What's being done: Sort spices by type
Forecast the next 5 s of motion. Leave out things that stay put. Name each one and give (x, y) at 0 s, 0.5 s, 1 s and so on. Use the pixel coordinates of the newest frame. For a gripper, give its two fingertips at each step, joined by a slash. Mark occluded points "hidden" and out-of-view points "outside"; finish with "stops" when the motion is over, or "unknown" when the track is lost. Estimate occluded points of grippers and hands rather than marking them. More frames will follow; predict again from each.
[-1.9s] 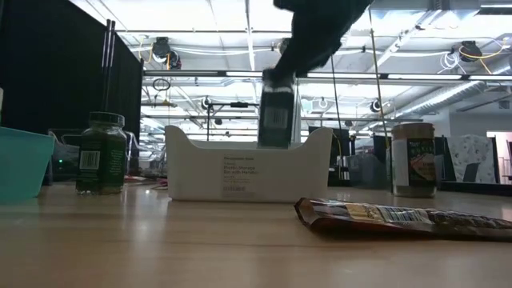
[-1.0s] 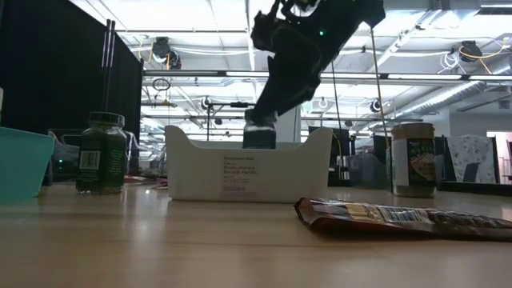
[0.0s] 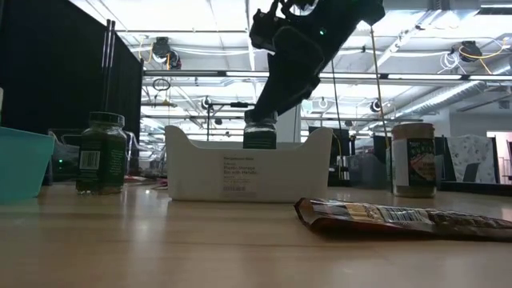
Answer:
robot's left gripper: outside outside outside outside outside outside outside outside (240, 2)/outside outside outside
robot's right gripper: (252, 118)/(258, 123) (250, 89)/(253, 96) (333, 10)/(327, 24) (400, 27)/(389, 41) (393, 27)/(389, 36) (385, 0)/(384, 14) (399, 31)/(403, 50) (431, 78)/(444, 90) (484, 89)/(501, 92) (434, 92)/(440, 94) (409, 94)/(418, 93)

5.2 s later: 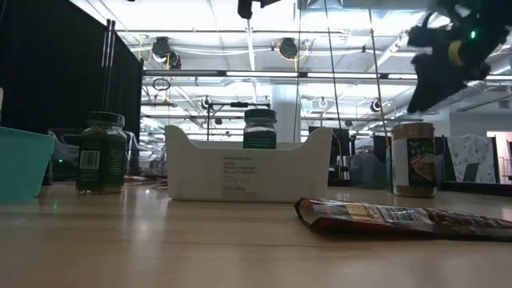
brown-lidded spice jar: (414, 160) (413, 160) (420, 159) (425, 156) stops
robot's left gripper: outside outside outside outside outside outside outside (456, 28)/(476, 16) (413, 52)/(453, 36) (411, 49)/(452, 32) (395, 65)/(446, 44)
robot's right gripper: (408, 113)/(418, 110) (404, 126)/(412, 127) (412, 128)/(421, 135) (410, 117)/(417, 129) (399, 70)/(398, 84) (434, 44)/(426, 63) (434, 72)/(433, 81) (459, 91)/(456, 98) (457, 92)/(453, 97) (451, 91)/(446, 95) (439, 79)/(437, 84)

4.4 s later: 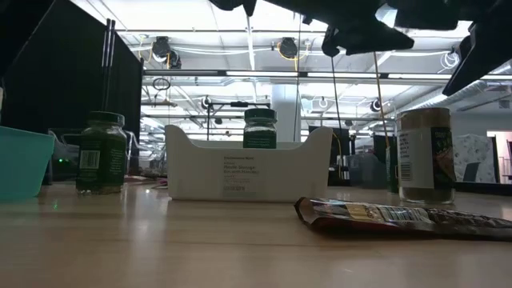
robot's left gripper: (411, 49)/(452, 33) (396, 64)/(448, 43) (401, 89)/(447, 68) (400, 115)/(446, 102) (401, 119)/(447, 107) (401, 120)/(449, 107) (400, 123)/(447, 113) (401, 138)/(449, 133) (414, 132)/(463, 121) (413, 128)/(461, 116) (410, 131)/(457, 120)
robot's right gripper: (451, 91)/(446, 94) (444, 84)/(441, 88) (430, 63)/(430, 70) (429, 62)/(429, 69) (429, 62)/(428, 69) (427, 60)/(427, 67) stops

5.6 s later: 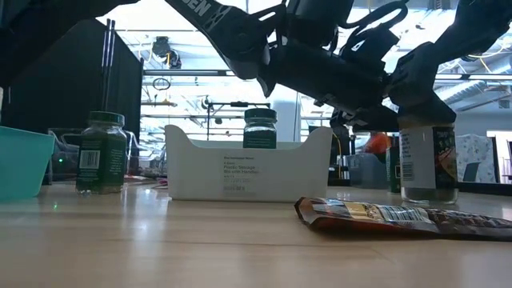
brown-lidded spice jar: (428, 155) (391, 82) (264, 2) hidden hidden hidden hidden hidden hidden hidden (0, 24)
robot's left gripper: (413, 132)/(447, 125) (418, 54)/(455, 31) outside outside outside outside outside outside outside outside outside
robot's right gripper: (425, 59)/(425, 66) (425, 60)/(425, 66) (424, 57)/(424, 64) (402, 19)/(403, 34) outside/(380, 9) (371, 5)/(372, 21) stops

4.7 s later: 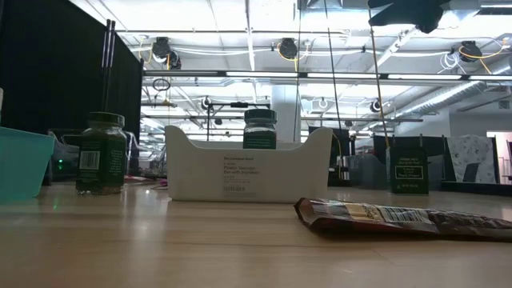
robot's right gripper: (369, 7)/(370, 23) (369, 7)/(370, 23) (369, 7)/(370, 23) (370, 8)/(370, 24) (372, 10)/(372, 26) (373, 16)/(372, 30) stops

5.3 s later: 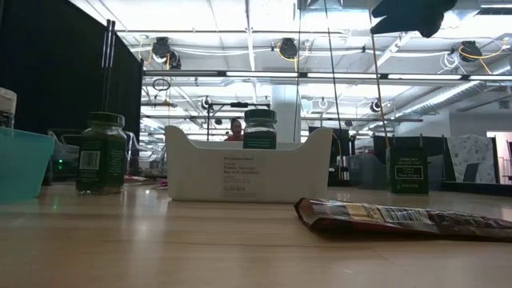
robot's left gripper: outside outside outside outside outside outside outside outside outside (3, 94)/(3, 94) (0, 99)/(1, 99)

